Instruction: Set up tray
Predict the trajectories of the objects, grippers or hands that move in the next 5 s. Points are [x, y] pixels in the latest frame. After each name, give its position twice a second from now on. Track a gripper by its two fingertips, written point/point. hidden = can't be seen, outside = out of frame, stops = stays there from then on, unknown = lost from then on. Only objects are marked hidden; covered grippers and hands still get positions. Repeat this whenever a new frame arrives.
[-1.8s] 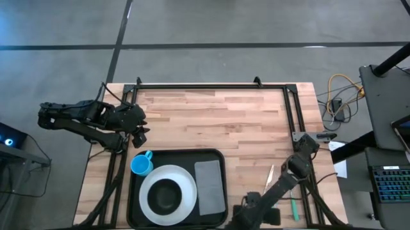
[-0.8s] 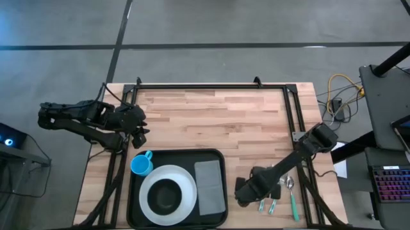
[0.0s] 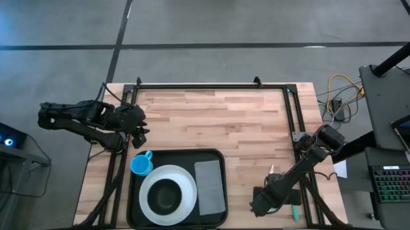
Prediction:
fork with pale teal handle: hidden [276, 195] [270, 192] [265, 189] [241, 189] [208, 192] [202, 192] [204, 188] stops
robot's right gripper: [275, 200]/[283, 201] [273, 202]/[280, 203] [274, 199]/[275, 199] [268, 196]/[269, 196] [242, 196]/[243, 196] [205, 194]/[205, 194] [202, 200]/[202, 200] [203, 197]/[205, 196] [209, 199]/[214, 197] [233, 210]/[240, 210] [257, 214]/[264, 215]

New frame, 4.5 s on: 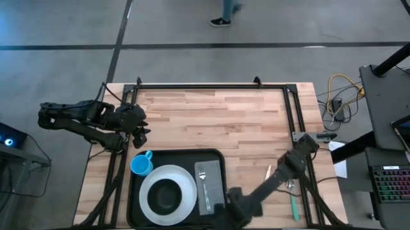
knife with pale teal handle: [264, 188] [264, 188] [264, 188] [264, 188] [264, 188] [264, 188] [262, 187] [243, 183] [211, 178] [207, 180] [210, 185]
robot's right gripper: [233, 210]/[240, 210] [257, 214]/[264, 215] [233, 159]/[239, 159] [251, 171]/[257, 172] [261, 192]/[268, 193] [260, 194]/[266, 194] [262, 193]/[263, 193] [241, 189]/[242, 189] [211, 185]/[212, 184] [206, 193]/[206, 193] [210, 194]/[210, 194]

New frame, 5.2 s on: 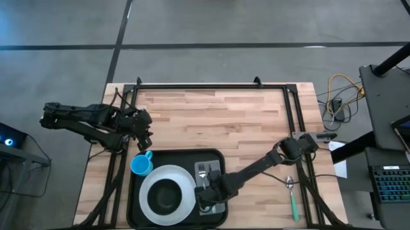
spoon with green handle: [293, 198] [293, 198] [293, 198] [293, 198] [293, 198] [293, 198] [289, 199] [281, 200] [269, 205] [258, 210] [259, 210]
robot's right gripper: [211, 194]/[212, 194] [209, 194]/[213, 193] [236, 192]/[242, 191] [272, 206]/[278, 205] [291, 198]/[298, 198] [291, 195]/[297, 195] [291, 195]/[294, 195] [288, 196]/[288, 196] [251, 196]/[251, 196] [244, 197]/[244, 197] [257, 217]/[262, 215]

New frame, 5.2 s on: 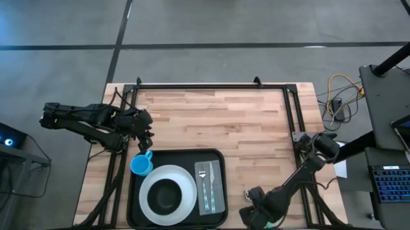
spoon with green handle: [259, 210] [258, 210] [258, 210] [238, 200] [215, 178] [215, 183] stops
robot's right gripper: [256, 216]/[263, 213] [253, 213]/[260, 209] [256, 210]/[257, 210] [231, 198]/[232, 198] [215, 178]/[216, 177] [212, 184]/[213, 184] [215, 187]/[217, 186] [213, 188]/[217, 187] [209, 187]/[213, 186] stops

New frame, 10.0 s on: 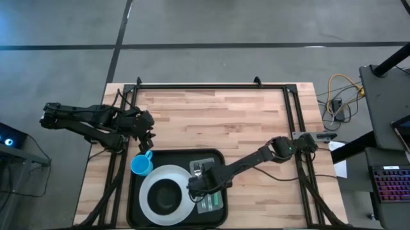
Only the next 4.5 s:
robot's right gripper: [207, 184]/[208, 184] [204, 185]/[210, 184] [201, 175]/[206, 174] [199, 177]/[199, 177] [191, 162]/[191, 162] [190, 164]/[190, 163] [193, 162]/[193, 162] [196, 162]/[196, 162] [197, 160]/[197, 160] [193, 171]/[193, 171]

